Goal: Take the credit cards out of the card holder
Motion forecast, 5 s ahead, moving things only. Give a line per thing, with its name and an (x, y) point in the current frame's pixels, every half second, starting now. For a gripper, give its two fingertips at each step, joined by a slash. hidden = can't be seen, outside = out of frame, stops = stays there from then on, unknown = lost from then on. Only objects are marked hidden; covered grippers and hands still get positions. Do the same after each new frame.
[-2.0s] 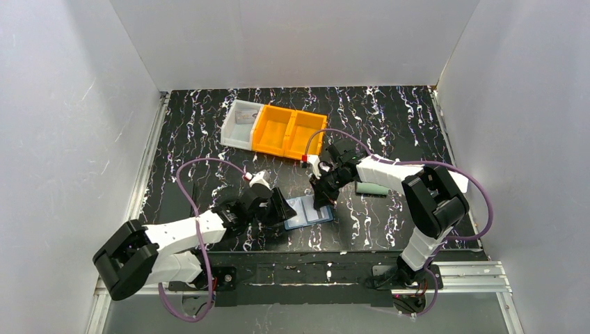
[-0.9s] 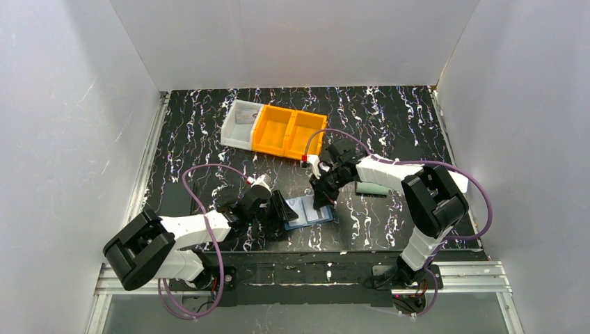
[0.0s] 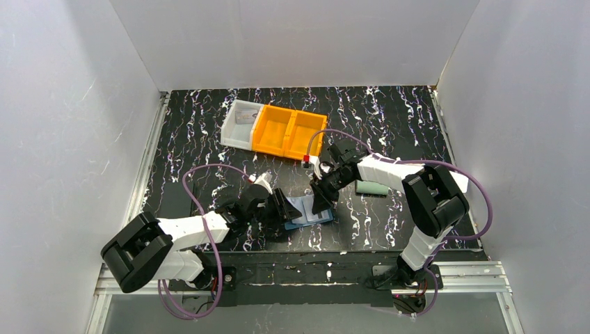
left gripper: (301, 214)/(287, 229) (307, 212)/(291, 221) (306, 211)/(291, 220) (307, 210)/(292, 219) (309, 210)/(295, 218) (312, 209)/(297, 217) (311, 209)/(297, 217) (310, 214)/(294, 222) (302, 213)/(288, 223) (299, 208)/(285, 218) (302, 208)/(286, 217)

